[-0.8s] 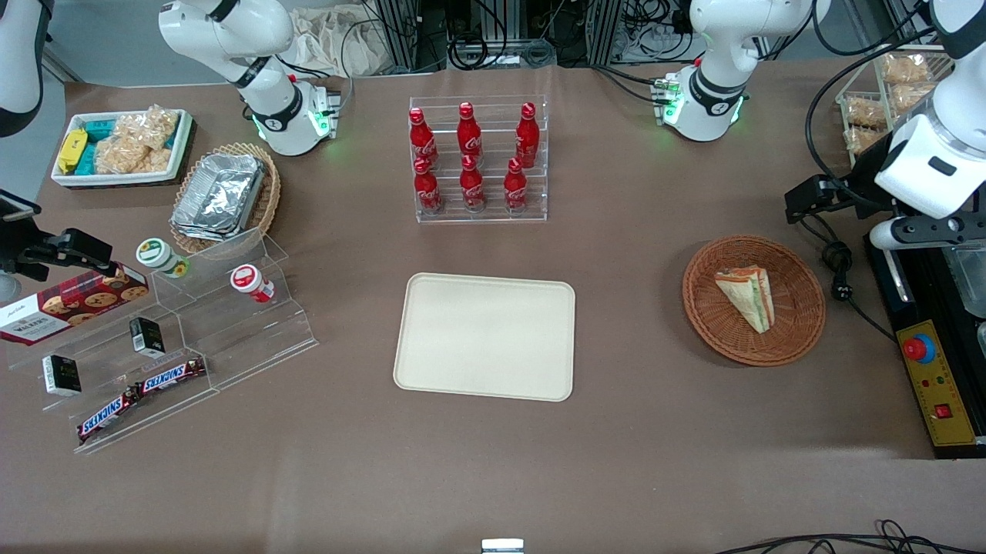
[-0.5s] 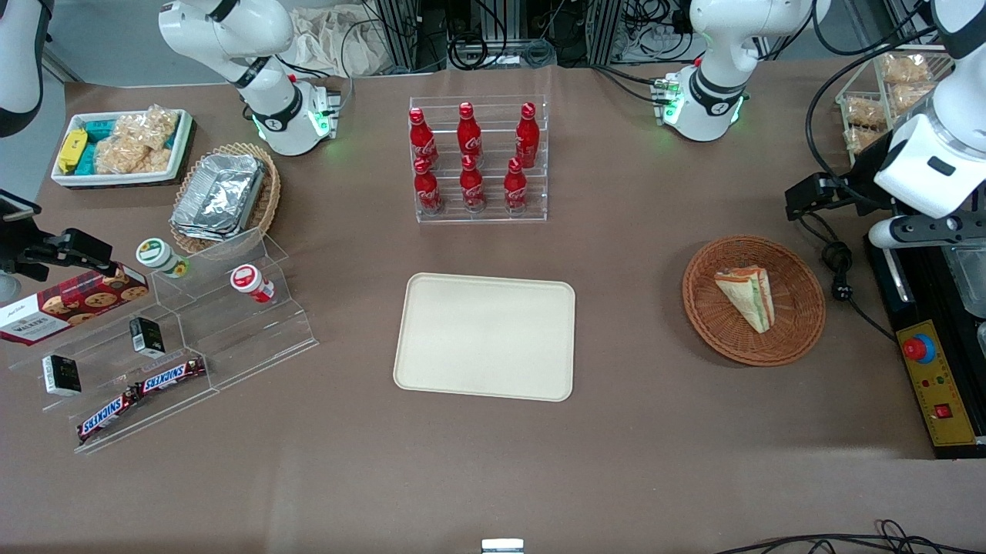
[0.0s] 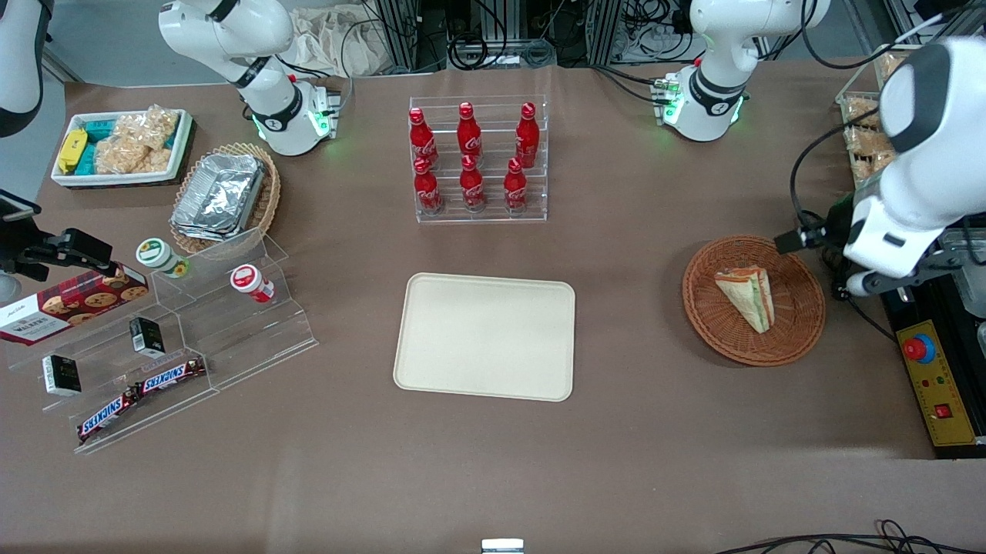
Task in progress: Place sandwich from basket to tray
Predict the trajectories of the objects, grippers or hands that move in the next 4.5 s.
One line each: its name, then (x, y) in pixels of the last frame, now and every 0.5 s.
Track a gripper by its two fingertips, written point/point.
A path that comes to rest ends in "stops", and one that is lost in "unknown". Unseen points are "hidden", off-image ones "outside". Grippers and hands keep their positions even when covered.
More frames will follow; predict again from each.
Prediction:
triangular sandwich: (747, 295) (747, 295) (747, 295) (747, 295) (727, 282) (601, 282) (555, 317) (550, 328) stops
right gripper: (844, 263)/(866, 277) (813, 276)/(834, 284) (782, 289)/(803, 290) (752, 303)/(772, 297) (724, 284)/(744, 281) (591, 285)/(612, 286) (544, 325)/(566, 328) (538, 335)/(561, 338) (546, 326)/(574, 333) (656, 295)/(685, 304)

